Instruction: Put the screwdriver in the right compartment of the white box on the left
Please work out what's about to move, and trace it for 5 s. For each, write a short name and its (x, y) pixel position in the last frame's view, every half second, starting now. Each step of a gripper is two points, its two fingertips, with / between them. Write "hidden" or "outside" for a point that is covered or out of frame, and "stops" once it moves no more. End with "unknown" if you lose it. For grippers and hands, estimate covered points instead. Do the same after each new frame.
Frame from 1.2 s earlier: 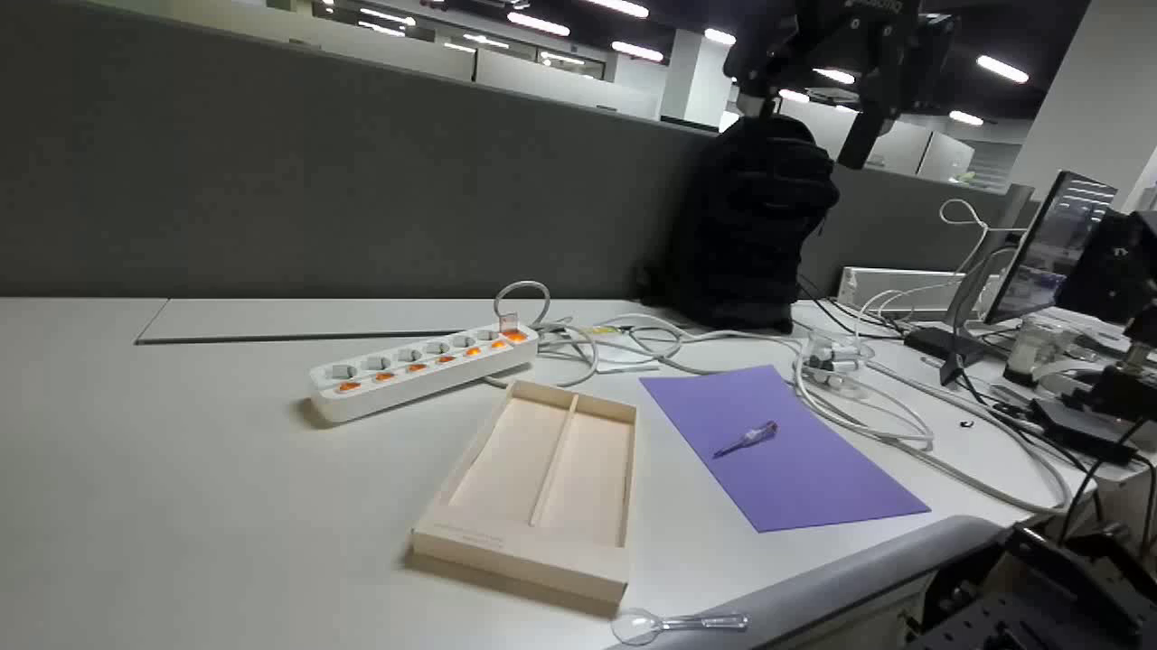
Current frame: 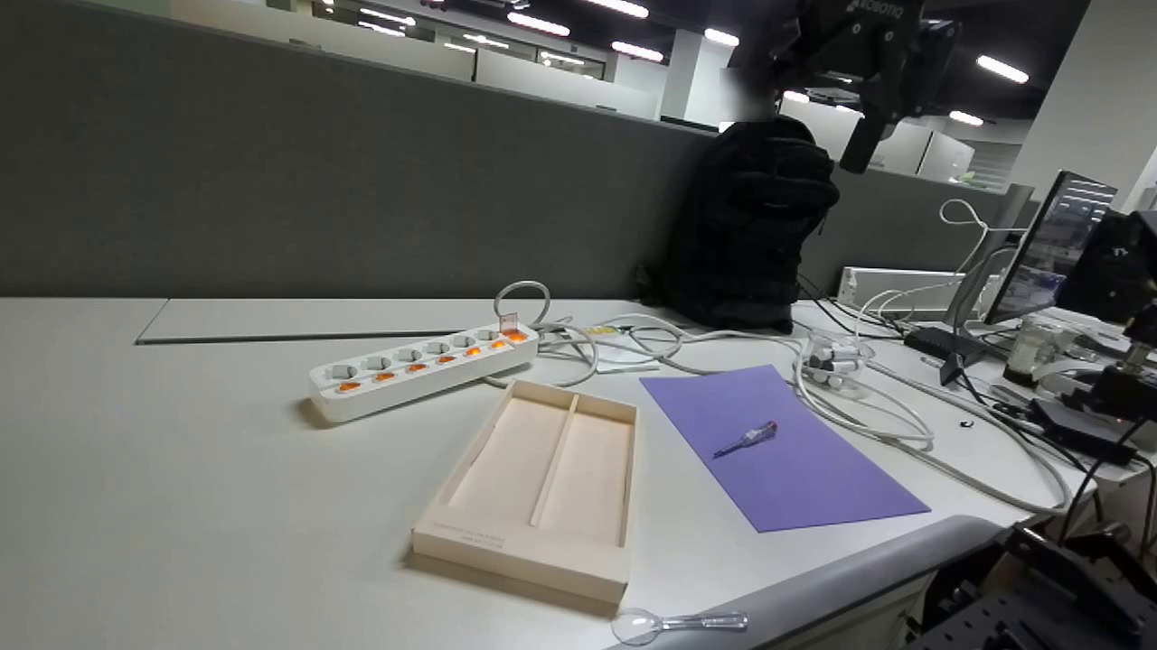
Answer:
gripper: (845, 169)/(752, 155) (875, 224)/(783, 200) (895, 268)/(805, 241) (898, 281)/(807, 253) (903, 335)/(815, 304) (880, 370)/(798, 338) (853, 369)/(790, 335) (846, 375)/(788, 341) (842, 399)/(789, 363) (827, 424)/(781, 387) (800, 437)/(754, 404)

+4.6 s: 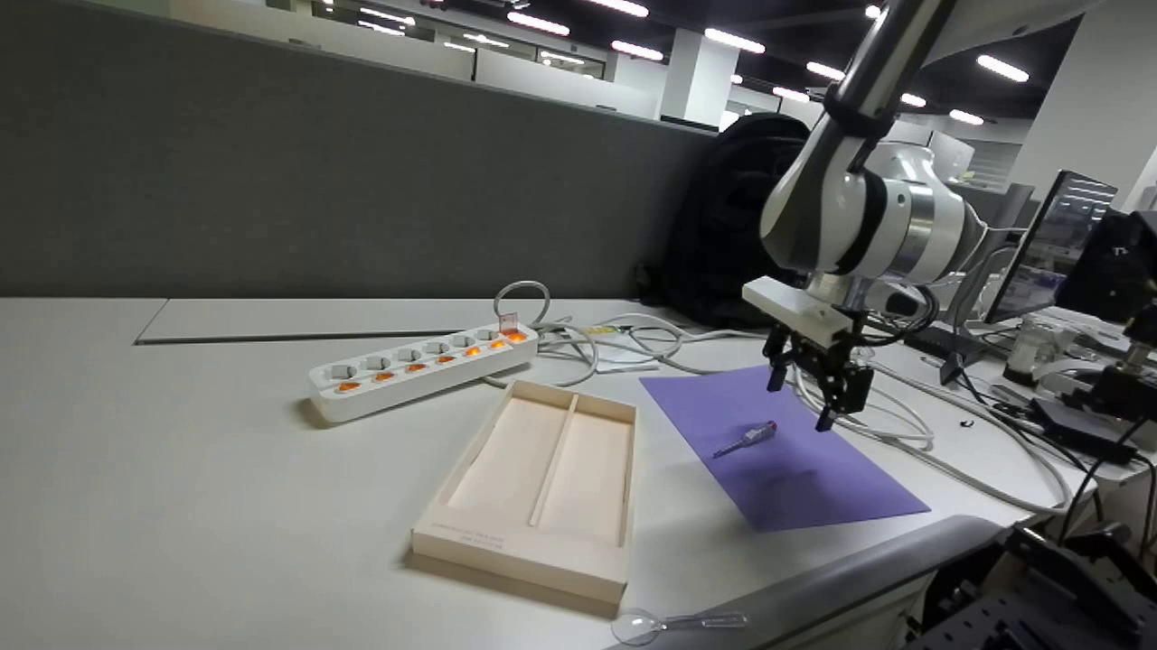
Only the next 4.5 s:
small clear-handled screwdriver: (747, 439) (747, 439) (745, 436) (740, 430) (725, 408) (679, 367) (627, 376) (610, 393) (606, 410) (602, 427)
gripper: (823, 428)/(777, 392) (797, 438)/(751, 405) (783, 439)/(748, 416) (762, 431)/(750, 424) (746, 409)/(734, 403) (702, 360)/(690, 354) (639, 368)/(626, 363) (625, 399)/(612, 394) (625, 398)/(609, 393) (647, 402)/(602, 388)

